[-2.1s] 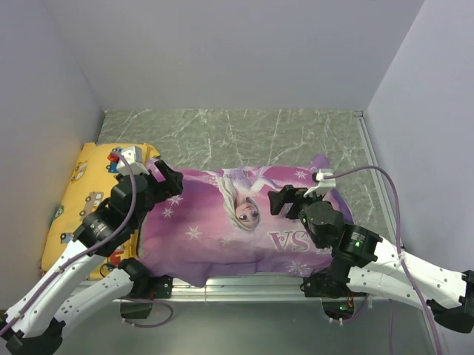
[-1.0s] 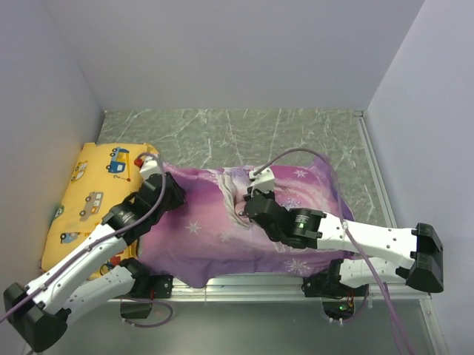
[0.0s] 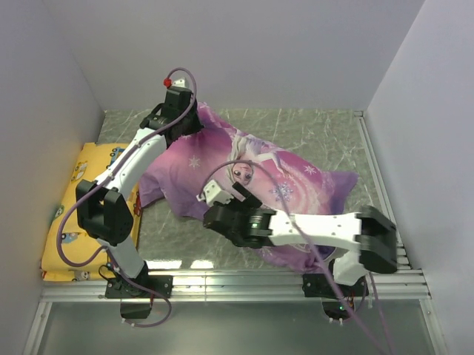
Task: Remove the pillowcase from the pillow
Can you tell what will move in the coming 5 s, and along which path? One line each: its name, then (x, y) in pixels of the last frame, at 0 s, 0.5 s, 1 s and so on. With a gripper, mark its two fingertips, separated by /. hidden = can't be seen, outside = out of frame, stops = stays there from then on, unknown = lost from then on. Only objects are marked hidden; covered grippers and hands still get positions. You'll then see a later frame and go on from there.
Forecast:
pink and purple pillowcase: (248, 185) (247, 186) (247, 187) (251, 183) (245, 182) (242, 181) (240, 181) (240, 181) (239, 181) (236, 177) (231, 168)
robot's left gripper: (201, 126)/(201, 126) (191, 120)/(210, 116) (153, 95)/(177, 91) (203, 166)/(225, 164) (224, 177)/(244, 177) (239, 150)/(239, 150) (228, 159)/(250, 161) (240, 192)/(263, 203) (241, 187)/(250, 191) (221, 149)/(221, 149) (229, 147)/(229, 147)
robot's right gripper: (229, 212)/(248, 193) (235, 184)/(235, 184) (272, 146)/(272, 146) (259, 159)/(263, 160) (257, 129)/(275, 133) (256, 177)/(276, 175) (266, 209)/(273, 209) (277, 211)/(277, 211) (278, 212)/(278, 212) (285, 214)/(285, 214) (279, 214)/(291, 214)

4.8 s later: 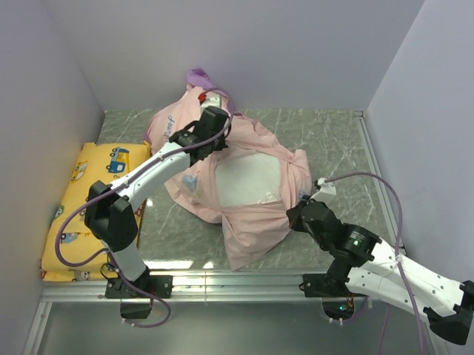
robot's left gripper: (219, 141)/(219, 141) (233, 146)/(233, 146) (238, 146)/(238, 146) (237, 139)/(237, 139) (239, 142)/(239, 142) (243, 143)/(243, 143) (239, 140)/(239, 140) (228, 149)/(248, 147) (221, 148)/(247, 149) (231, 182)/(260, 187) (241, 200)/(265, 203)
robot's right gripper: (287, 212)/(288, 212) (265, 200)/(285, 200) (248, 203)/(262, 199) (259, 243)/(259, 243) (260, 222)/(270, 222) (265, 197)/(283, 200) (278, 220)/(278, 220) (266, 223)/(266, 223) (267, 221)/(267, 221) stops

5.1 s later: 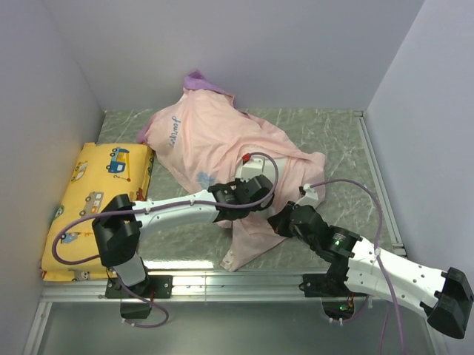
pink and purple pillowcase: (232, 165) (234, 160) (234, 157) (233, 156) (232, 157) (230, 161) (222, 161) (221, 161) (221, 163) (219, 164) (217, 157)
white pillow: (233, 165) (235, 159) (236, 156) (235, 154) (233, 155) (230, 157) (220, 163) (220, 164) (221, 165) (221, 169) (226, 166)
robot's left gripper: (253, 197)/(255, 198) (260, 166)/(260, 166) (258, 161)/(258, 161) (262, 156)/(262, 156) (263, 153)/(263, 153) (246, 168)/(246, 168) (225, 202)/(225, 202) (227, 201)/(228, 201) (224, 201)/(224, 201) (214, 205)/(214, 205) (216, 202)/(216, 202)
robot's right gripper: (269, 219)/(269, 219) (270, 216)/(270, 216) (266, 215)/(266, 215) (259, 214)/(259, 214) (256, 222)/(256, 222) (272, 220)/(272, 220) (282, 205)/(283, 205) (264, 204)/(278, 205) (287, 188)/(288, 188) (300, 185)/(300, 185) (270, 152)/(271, 153)

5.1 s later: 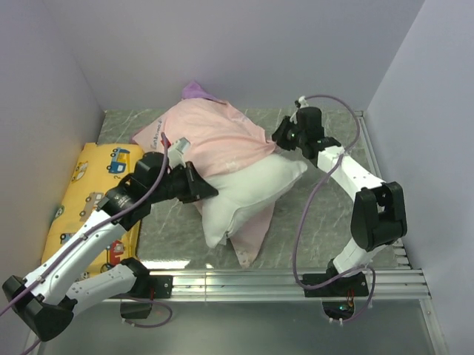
pink and purple pillowcase: (216, 155) (219, 149) (227, 153) (234, 154) (236, 155) (237, 156) (237, 156) (237, 153) (234, 153) (224, 156) (225, 158)
white pillow: (227, 164) (235, 163) (247, 167) (254, 165) (256, 165) (257, 166) (257, 165) (258, 163) (258, 163) (257, 168) (254, 172)
robot's left gripper: (217, 192)/(217, 192) (241, 203)/(241, 203) (276, 206)/(276, 206) (284, 199)/(297, 198) (258, 169)/(273, 166) (206, 170)/(225, 162) (214, 163)/(215, 163) (211, 156)/(211, 156) (178, 139)/(178, 139) (181, 150)/(181, 150) (181, 163)/(181, 163)
robot's right gripper: (268, 139)/(269, 140) (260, 133)/(268, 136) (276, 120)/(293, 128) (291, 136)/(309, 144) (283, 184)/(303, 188) (287, 192)/(295, 193) (286, 191)/(306, 194) (287, 198)/(294, 198) (312, 183)/(312, 183) (310, 181)/(323, 186) (298, 159)/(320, 168)

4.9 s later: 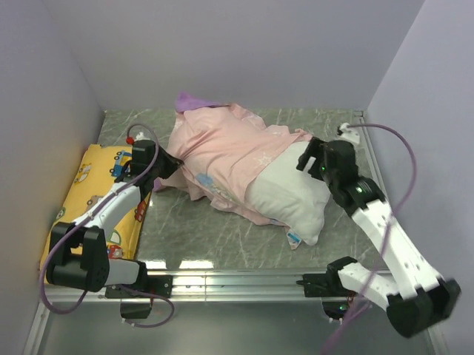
pink and purple pillowcase: (225, 158) (223, 158) (224, 160) (224, 162) (221, 163) (219, 165) (221, 166) (221, 166) (223, 169) (224, 175) (213, 177)
white pillow: (254, 172) (254, 172) (250, 177) (249, 180) (253, 179) (263, 176) (264, 177) (264, 177) (263, 180) (260, 186) (251, 188)
robot's left gripper: (181, 162)/(181, 162) (176, 159)/(180, 156) (188, 109)/(208, 104) (210, 126)/(219, 125) (191, 111)/(191, 111) (176, 114)/(178, 113) (178, 112)/(197, 105) (196, 204)/(215, 200) (210, 197)/(210, 197) (197, 133)/(197, 133) (212, 138)/(212, 138)
robot's right gripper: (301, 158)/(324, 166) (303, 166)/(303, 166) (295, 172)/(295, 172) (298, 173)/(298, 173) (311, 169)/(311, 169) (322, 168)/(322, 168) (305, 171)/(326, 178) (280, 204)/(304, 205) (288, 203)/(289, 203) (301, 165)/(301, 165) (301, 175)/(301, 175)

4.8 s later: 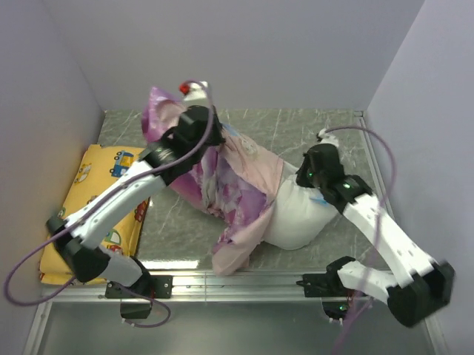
pink and purple pillowcase: (219, 177) (205, 176) (200, 173) (201, 173) (203, 173) (203, 170) (202, 166) (196, 163) (202, 165) stops
white pillow: (253, 189) (250, 187) (244, 183) (244, 183) (241, 183) (242, 182) (245, 181) (254, 173) (260, 176) (258, 185) (262, 187)
robot's left gripper: (219, 125)/(219, 125) (177, 127)/(177, 127) (173, 127)/(173, 127) (178, 124)/(178, 124) (176, 124)/(188, 119) (173, 142)/(193, 137) (205, 161)/(205, 161) (173, 140)/(173, 140) (193, 147)/(193, 147) (201, 140)/(201, 140) (205, 140)/(205, 140)
robot's right gripper: (298, 174)/(298, 174) (296, 167)/(296, 167) (301, 157)/(321, 162) (252, 182)/(277, 174) (260, 184)/(260, 184) (261, 184)/(261, 184) (265, 181)/(266, 181) (296, 160)/(296, 160) (279, 168)/(304, 167) (254, 194)/(280, 186) (258, 175)/(289, 169)

